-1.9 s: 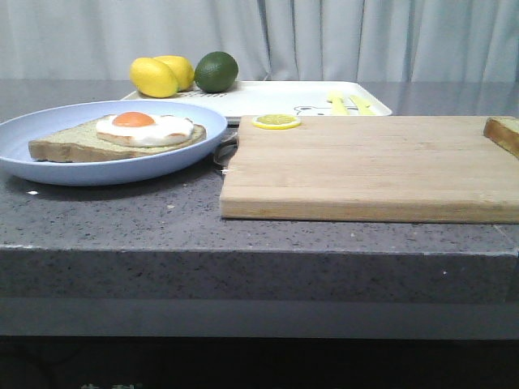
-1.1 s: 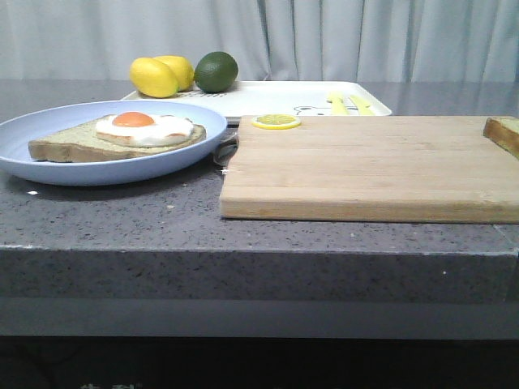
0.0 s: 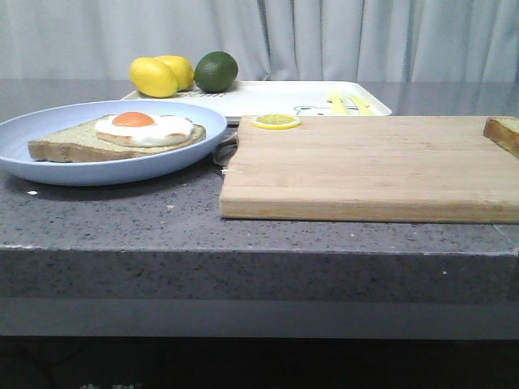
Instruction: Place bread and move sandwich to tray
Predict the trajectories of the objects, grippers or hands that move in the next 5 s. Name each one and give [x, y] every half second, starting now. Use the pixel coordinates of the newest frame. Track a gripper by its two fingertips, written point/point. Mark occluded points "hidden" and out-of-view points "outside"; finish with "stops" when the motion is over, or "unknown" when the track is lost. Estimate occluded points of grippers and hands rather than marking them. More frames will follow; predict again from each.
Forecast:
plain bread slice: [505, 134] [505, 134] [505, 134] [505, 134] [505, 134] [505, 134] [505, 134] [505, 134] [504, 134] [503, 135] [441, 120]

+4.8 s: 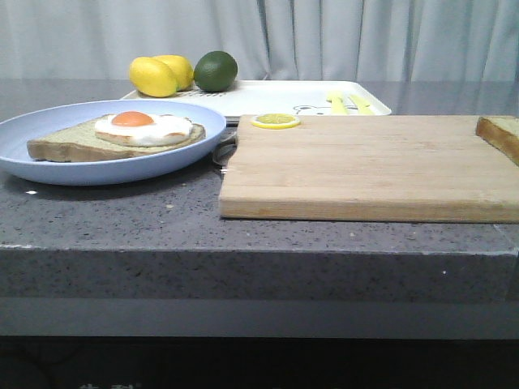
plain bread slice: [502, 135] [349, 96] [196, 56] [113, 82] [112, 111] stops
robot's right gripper: outside outside outside [190, 69]/[196, 81] [193, 94]/[202, 110] [207, 76]/[233, 120] outside outside outside outside outside

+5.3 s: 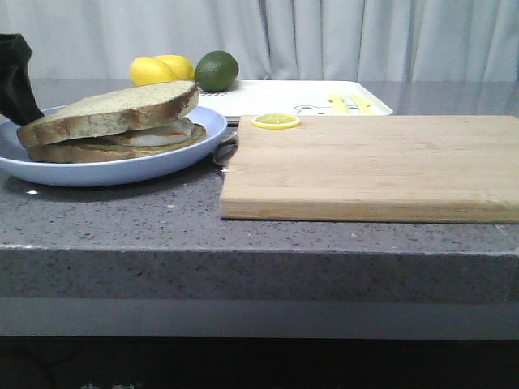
plain bread slice: [109, 112] [105, 112] [111, 94] [161, 27] [217, 58] [237, 58] [245, 62] [248, 70] [249, 71] [254, 75] [254, 75]
blue plate: [108, 143] [104, 143] [102, 124] [152, 48] [211, 77] [231, 76] [237, 79] [236, 88] [238, 89] [244, 96] [244, 96]
bread slice with fried egg: [118, 139] [114, 140] [116, 127] [165, 51] [219, 81] [239, 83] [245, 85] [242, 89] [244, 90] [250, 92] [250, 92]
robot's left gripper: outside/[30, 129] outside/[24, 153] [13, 101]/[17, 100] [83, 20]/[85, 19] [158, 65]/[160, 64] [181, 70]/[182, 69] [181, 74]/[191, 69] [172, 72]/[202, 57] [176, 69]/[199, 57] [185, 65]/[186, 65] [172, 16]/[172, 16]

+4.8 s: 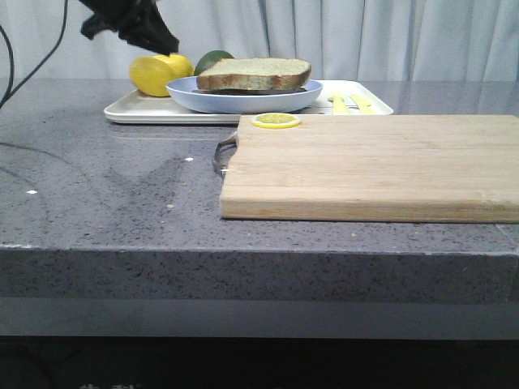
robot's left gripper: [180, 52]/[180, 52] outside outside outside outside outside outside outside outside outside outside

